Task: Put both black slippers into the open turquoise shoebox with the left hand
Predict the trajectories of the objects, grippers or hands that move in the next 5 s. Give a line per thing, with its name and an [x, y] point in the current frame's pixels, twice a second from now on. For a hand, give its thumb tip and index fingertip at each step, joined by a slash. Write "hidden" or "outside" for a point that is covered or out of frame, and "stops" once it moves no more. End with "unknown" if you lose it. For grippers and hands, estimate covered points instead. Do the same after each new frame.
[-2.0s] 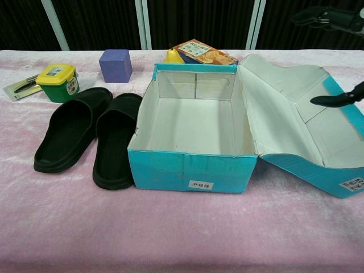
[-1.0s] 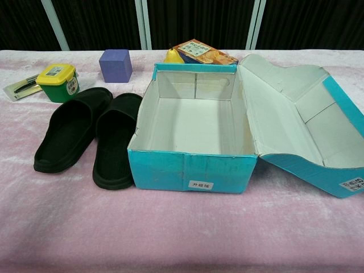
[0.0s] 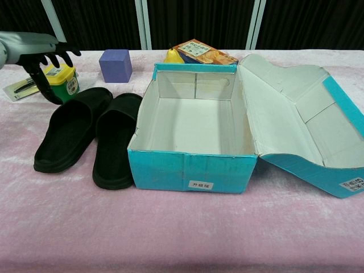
black slipper: [72, 129] [72, 129] [72, 134] [73, 122] [81, 91] [169, 81] [192, 50] [212, 79] [222, 105] [224, 118] [218, 119]
turquoise shoebox: [242, 127] [242, 127] [242, 127] [243, 127] [243, 127] [243, 127] [243, 127] [244, 128] [247, 130] stops
left robot hand: [62, 104]/[80, 55] [78, 113]/[102, 75] [85, 116]/[103, 91] [81, 100]/[98, 78] [83, 69]/[105, 46] [172, 51]/[193, 24] [190, 23]/[199, 0] [210, 60]/[220, 17] [221, 92]/[230, 49] [220, 113]/[230, 68] [214, 119]/[223, 73]

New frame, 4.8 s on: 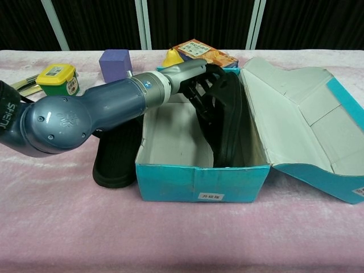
black slipper: [221, 121] [213, 115] [212, 115] [216, 121] [216, 122] [216, 122] [217, 124] stops
turquoise shoebox: [251, 134] [243, 131] [242, 131] [247, 134] stops
left robot hand: [214, 125]/[226, 78] [213, 109]/[218, 64] [214, 105]/[212, 63] [222, 96]/[211, 69] [233, 62]/[218, 54] [242, 66]/[229, 56] [254, 93]/[239, 77] [259, 104]/[245, 85] [263, 90]/[248, 72] [225, 80]/[218, 45] [140, 89]/[150, 30]

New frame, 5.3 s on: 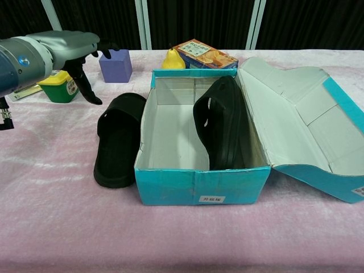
black slipper: [120, 140] [120, 140] [121, 141] [120, 138] [102, 109] [136, 81] [186, 80] [205, 97] [200, 110] [187, 115] [181, 117]
left robot hand: [102, 104]/[119, 49] [109, 126]/[127, 79] [110, 131]/[128, 90] [113, 120]/[127, 93] [94, 93]/[108, 61] [133, 67]/[143, 32] [172, 64]/[191, 14] [188, 85]/[209, 32] [185, 105]/[205, 50] [174, 116]/[197, 63] [169, 115]/[196, 67]

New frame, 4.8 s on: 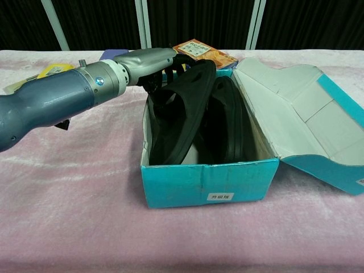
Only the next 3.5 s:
black slipper: [221, 123] [222, 121] [229, 120] stops
black slipper: [180, 116] [183, 118] [185, 120] [179, 126] stops
turquoise shoebox: [253, 133] [251, 130] [259, 127] stops
left robot hand: [167, 114]/[196, 65] [173, 117]/[196, 70] [186, 110]/[201, 60] [192, 98]/[201, 49] [219, 108]/[220, 71] [241, 123]/[239, 84] [240, 129]/[235, 83] [238, 84]/[235, 46]

